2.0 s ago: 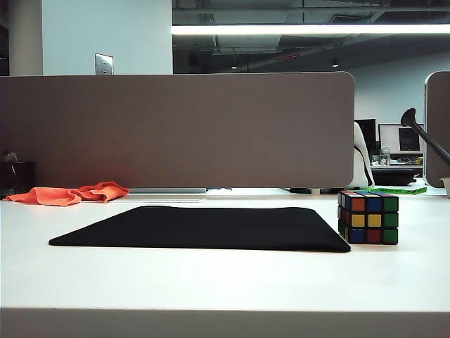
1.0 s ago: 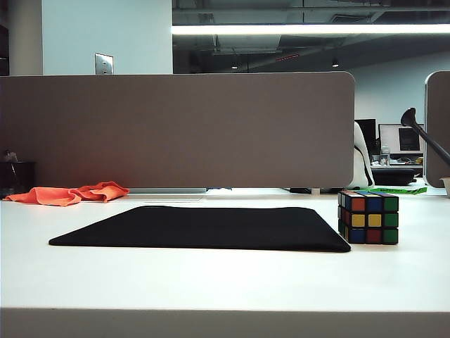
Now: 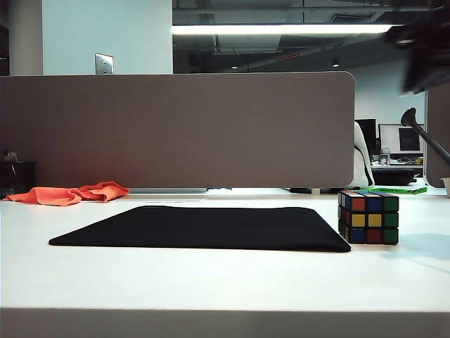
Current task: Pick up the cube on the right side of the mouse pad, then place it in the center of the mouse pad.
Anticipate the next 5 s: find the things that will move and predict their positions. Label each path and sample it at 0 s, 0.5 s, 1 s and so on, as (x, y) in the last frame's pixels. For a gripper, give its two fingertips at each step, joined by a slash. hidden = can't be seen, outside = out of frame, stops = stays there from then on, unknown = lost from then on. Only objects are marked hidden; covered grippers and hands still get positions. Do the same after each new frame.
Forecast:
Rubik's cube: (368, 218) (368, 218) (368, 218) (368, 218) (368, 218) (368, 218) (368, 218) (370, 218) (372, 216) (348, 205) (305, 162)
robot's right gripper: (410, 88)/(418, 87) (330, 150)/(390, 156) (328, 178)/(390, 185) (332, 197)/(395, 202) (332, 210)/(395, 214) (333, 219)/(396, 223) (333, 219)/(395, 222) (340, 224)/(398, 227) (346, 225)/(392, 227) (319, 208)/(360, 215) (282, 165)/(314, 177)

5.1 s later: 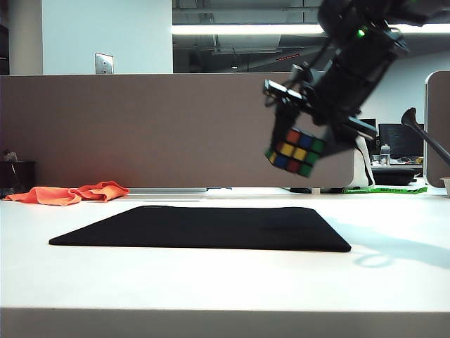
Rubik's cube: (295, 152) (239, 153) (215, 169) (211, 188) (215, 198) (216, 204) stops
robot's right gripper: (272, 152)/(303, 164) (212, 155)/(242, 167) (190, 167)/(221, 174) (188, 191)/(222, 194) (195, 199)/(231, 204) (193, 197)/(232, 203) (190, 145)/(237, 156) (266, 110)/(268, 110) (294, 58)/(296, 58) (353, 49)/(355, 49) (449, 76)/outside

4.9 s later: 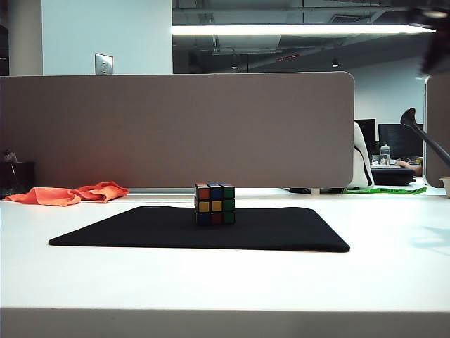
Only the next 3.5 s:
robot's right gripper: (421, 72)/(424, 72) outside outside outside outside outside stops

